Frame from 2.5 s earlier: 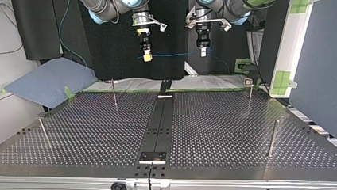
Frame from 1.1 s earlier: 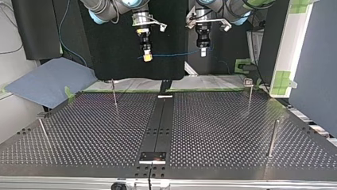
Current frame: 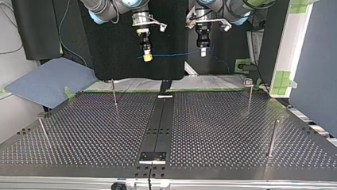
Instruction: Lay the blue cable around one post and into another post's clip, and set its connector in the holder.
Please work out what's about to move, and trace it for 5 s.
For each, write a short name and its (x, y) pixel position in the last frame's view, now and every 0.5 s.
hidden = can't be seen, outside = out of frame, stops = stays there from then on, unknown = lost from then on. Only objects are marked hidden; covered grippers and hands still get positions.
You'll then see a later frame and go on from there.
blue cable: (194, 52) (194, 52) (194, 52) (194, 52) (194, 52) (194, 52) (195, 51) (197, 49) (198, 50) (200, 54) (204, 61)
robot's left gripper: (203, 55) (203, 55) (203, 55) (203, 55) (203, 55) (203, 55) (205, 54) (206, 53) (206, 54) (210, 56) (218, 64)
robot's right gripper: (148, 58) (148, 58) (148, 58) (148, 58) (148, 58) (148, 57) (150, 57) (153, 51) (155, 54) (156, 60) (156, 72)

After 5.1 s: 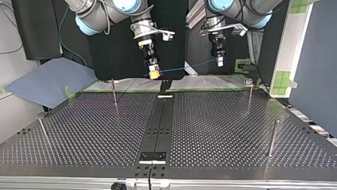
blue cable: (205, 62) (214, 70) (223, 78) (232, 86) (241, 95) (251, 106) (261, 118) (264, 125) (260, 131) (257, 132) (255, 133)
robot's left gripper: (220, 65) (234, 71) (245, 82) (263, 88) (280, 99) (296, 114) (319, 133) (322, 143) (312, 148) (306, 147) (301, 145)
robot's right gripper: (155, 74) (159, 81) (164, 87) (169, 95) (181, 99) (189, 105) (195, 113) (202, 118) (204, 127) (201, 129) (199, 128)

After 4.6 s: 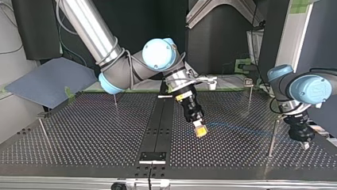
blue cable: (257, 132) (255, 133) (251, 134) (246, 135) (242, 136) (240, 135) (236, 135) (232, 135) (225, 138) (219, 137) (215, 132)
robot's left gripper: (306, 147) (300, 146) (297, 144) (290, 145) (283, 149) (280, 141) (280, 139) (278, 139) stops
robot's right gripper: (201, 129) (199, 128) (197, 128) (185, 132) (181, 131) (179, 128) (170, 124) (161, 118) (140, 115) (118, 111) (101, 99)

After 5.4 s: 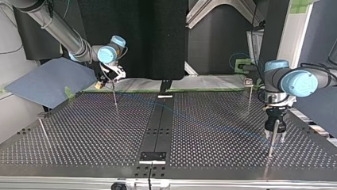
blue cable: (213, 124) (212, 119) (212, 116) (212, 110) (212, 104) (211, 104) (209, 108) (209, 109) (209, 108) (210, 103) (212, 101)
robot's right gripper: (101, 85) (97, 74) (99, 68) (101, 64) (95, 66) (92, 65) (87, 64) (89, 59) (93, 52) (99, 47) (99, 54)

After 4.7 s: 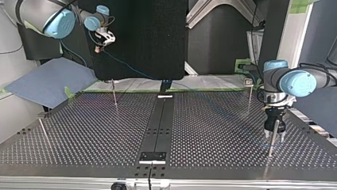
robot's left gripper: (275, 139) (270, 134) (267, 125) (262, 124) (261, 119) (261, 117) (263, 116) (266, 107) (269, 108) (300, 119) (309, 126)
robot's right gripper: (100, 50) (98, 55) (99, 56) (101, 57) (101, 57) (102, 57) (102, 57) (102, 57) (104, 57) stops

